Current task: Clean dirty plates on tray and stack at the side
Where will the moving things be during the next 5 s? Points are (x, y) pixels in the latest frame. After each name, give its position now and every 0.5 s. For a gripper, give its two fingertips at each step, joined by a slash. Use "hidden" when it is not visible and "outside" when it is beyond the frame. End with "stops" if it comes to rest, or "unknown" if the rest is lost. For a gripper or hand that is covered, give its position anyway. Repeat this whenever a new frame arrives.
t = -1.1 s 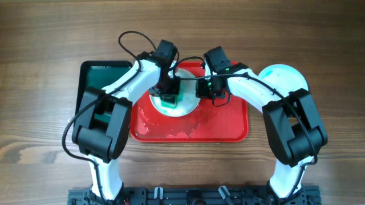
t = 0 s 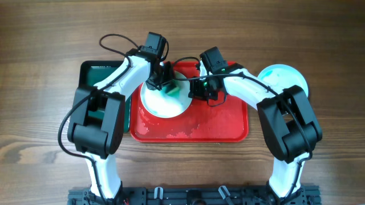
white plate: (166, 95) (164, 96) (183, 91) (211, 82) (237, 76) (264, 69) (272, 77) (279, 85) (282, 88) stops
green sponge: (170, 88) (171, 98) (143, 81) (136, 79) (136, 80) (135, 82) (128, 91) (120, 99) (116, 104) stops
robot's left gripper: (169, 83)/(169, 83) (173, 94)/(173, 94) (137, 73)/(137, 73) (137, 73)/(137, 73) (137, 73)/(137, 73) (135, 78)/(135, 78) (140, 74)/(140, 74) (114, 86)/(114, 86) (114, 104)/(119, 102) (100, 91)/(127, 81) (95, 84)/(124, 72)
robot's right gripper: (190, 96)/(190, 96) (187, 97)/(188, 97) (202, 97)/(203, 97) (230, 78)/(230, 78) (221, 76)/(221, 76) (289, 79)/(289, 79) (295, 85)/(308, 98) (226, 77)/(251, 78) (221, 78)/(246, 78) (221, 78)/(246, 77) (244, 66)/(277, 60)

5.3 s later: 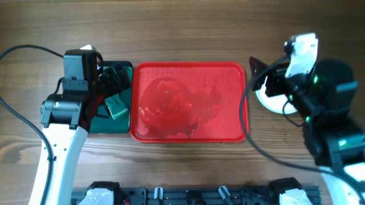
robot's left gripper: (96, 84)/(124, 72) (96, 84)/(125, 72) (96, 84)/(125, 72) (89, 94)/(117, 86) (92, 112)/(118, 106) stops
robot's right gripper: (251, 58)/(286, 51) (249, 106)/(280, 99) (248, 109)/(277, 102) stops

